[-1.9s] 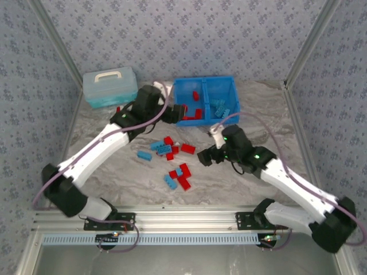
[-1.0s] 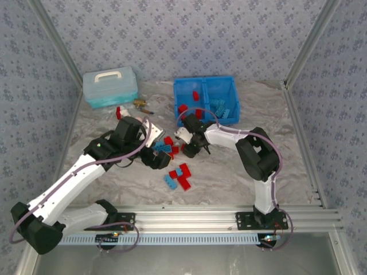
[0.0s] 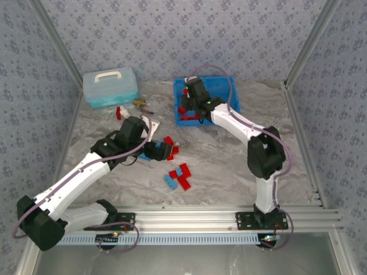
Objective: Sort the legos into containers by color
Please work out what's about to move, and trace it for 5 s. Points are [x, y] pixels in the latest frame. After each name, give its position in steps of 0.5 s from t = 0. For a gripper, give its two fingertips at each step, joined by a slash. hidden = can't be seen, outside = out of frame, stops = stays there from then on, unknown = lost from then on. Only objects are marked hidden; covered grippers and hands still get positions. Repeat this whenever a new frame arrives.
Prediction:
long red lego brick: [189, 93] hidden hidden [193, 107] [193, 107] [193, 107] [193, 107] hidden hidden hidden hidden
long blue lego brick: hidden [165, 150] [165, 150] hidden hidden hidden hidden hidden [216, 111] stops
robot's left gripper: [151, 141]/[169, 148] [145, 143]/[164, 148] [145, 148]/[165, 152] [152, 154]/[172, 151] [159, 149]/[173, 146] [161, 148]/[172, 145] [184, 109]/[196, 108] [217, 91]/[228, 92] [220, 95]/[234, 97] [207, 84]/[224, 87] [148, 121]/[168, 126]
robot's right gripper: [185, 99]/[192, 98] [186, 105]/[193, 105] [187, 103]/[198, 103] [199, 103]/[221, 98] [200, 119]/[221, 112] [200, 119]/[220, 113] [218, 126]/[240, 123] [233, 141]/[256, 141] [233, 141]/[256, 141] [224, 142]/[246, 140] [183, 150]/[197, 138]

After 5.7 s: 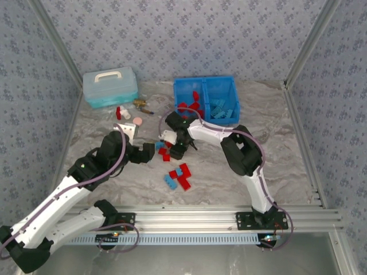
medium red lego brick: hidden [179, 137] hidden hidden [185, 112] [183, 112] [183, 112] [183, 112] hidden [183, 112] [183, 112]
robot's left gripper: [129, 141]/[151, 145] [127, 142]/[149, 145] [129, 143]/[151, 145] [128, 145]/[150, 146] [140, 151]/[161, 150] [156, 156]/[173, 156] [163, 158]/[170, 158] [167, 141]/[173, 142] [182, 90]/[188, 91] [186, 86]/[191, 87] [182, 86]/[193, 87]
robot's right gripper: [176, 155]/[180, 146] [180, 157]/[182, 153] [186, 104]/[191, 101] [190, 105]/[196, 103] [189, 98]/[199, 96] [203, 121]/[224, 117] [206, 124]/[227, 120] [202, 127]/[223, 123] [204, 138]/[226, 133] [212, 139]/[235, 134] [211, 139]/[233, 134]

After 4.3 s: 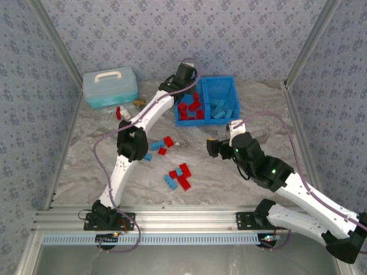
medium red lego brick: [169, 142] [169, 142] [169, 142] hidden hidden hidden hidden hidden [188, 101] stops
robot's left gripper: [185, 83]/[190, 84] [185, 87]/[194, 88] [171, 101]/[183, 104] [161, 137]/[177, 145] [164, 141]/[174, 147] [167, 141]/[173, 144] [184, 101]/[190, 104] [184, 90]/[191, 93] [182, 86]/[194, 91] [142, 97]/[164, 102] [114, 138]/[138, 140]
robot's right gripper: [211, 139]/[233, 134] [212, 139]/[234, 134] [209, 137]/[231, 133] [207, 137]/[229, 132] [209, 138]/[231, 133] [207, 138]/[229, 134] [208, 137]/[231, 133] [212, 137]/[234, 133] [207, 137]/[230, 133] [173, 147]/[191, 135] [154, 154]/[166, 140]

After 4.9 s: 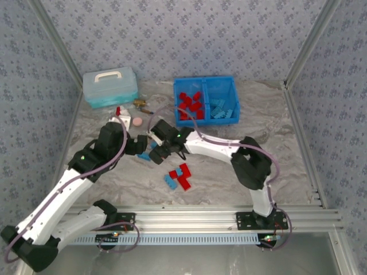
long blue lego brick: [158, 146] hidden hidden hidden hidden [218, 105] hidden [218, 105] [218, 105] [218, 105] hidden
robot's left gripper: [119, 134]/[142, 137] [107, 140]/[131, 141] [118, 139]/[141, 143] [135, 137]/[154, 145] [135, 137]/[154, 145] [119, 142]/[141, 141] [122, 156]/[138, 142] [138, 162]/[148, 152] [144, 157]/[145, 155] [191, 103]/[193, 103] [216, 97]/[219, 97]
robot's right gripper: [156, 155]/[169, 141] [158, 146]/[162, 141] [160, 137]/[163, 134] [208, 94]/[213, 92] [218, 94]/[223, 94] [218, 95]/[227, 95] [209, 95]/[228, 93] [205, 118]/[224, 112] [203, 122]/[222, 117] [220, 124]/[240, 122] [226, 132]/[247, 131]

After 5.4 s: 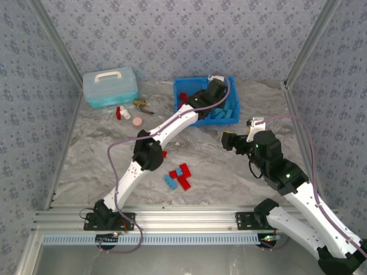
long red lego brick: [185, 170] [185, 170] [185, 170] [185, 170] hidden hidden [191, 157] [194, 136] hidden [191, 113] [191, 113]
robot's left gripper: [213, 95]/[222, 96] [193, 88]/[204, 90] [143, 125]/[159, 129] [139, 131]/[159, 134] [139, 131]/[159, 134] [139, 131]/[159, 134] [139, 131]/[159, 134] [140, 130]/[161, 134] [139, 137]/[159, 140] [143, 147]/[163, 147] [154, 151]/[168, 151]
robot's right gripper: [226, 132]/[247, 131] [219, 139]/[239, 136] [186, 170]/[201, 162] [183, 172]/[192, 167] [183, 164]/[192, 160] [187, 161]/[203, 155] [190, 162]/[199, 159] [192, 121]/[197, 120] [185, 98]/[190, 97] [184, 102]/[195, 100] [198, 116]/[218, 112]

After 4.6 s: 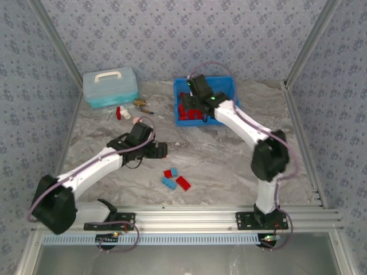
small red lego brick: [163, 154] [163, 154] hidden hidden [192, 103] stops
long red lego brick: [183, 183] [183, 183] [183, 183] [183, 183] [183, 183] [183, 183] [183, 184] [182, 183] [184, 161] [192, 106] [188, 106]
robot's left gripper: [144, 149]/[163, 149] [155, 152]/[167, 152] [161, 152]/[166, 153] [188, 105]/[194, 106] [190, 94]/[196, 95] [184, 94]/[197, 94] [151, 123]/[167, 125] [136, 146]/[156, 146] [137, 146]/[157, 147] [137, 146]/[157, 146] [138, 150]/[157, 150]
robot's right gripper: [186, 100]/[197, 98] [202, 123]/[221, 119] [208, 126]/[229, 123] [205, 129]/[226, 125] [212, 131]/[233, 129] [208, 135]/[229, 131] [179, 180]/[195, 167] [182, 190]/[190, 182] [182, 169]/[188, 165] [190, 103]/[197, 102] [185, 97]/[194, 96]

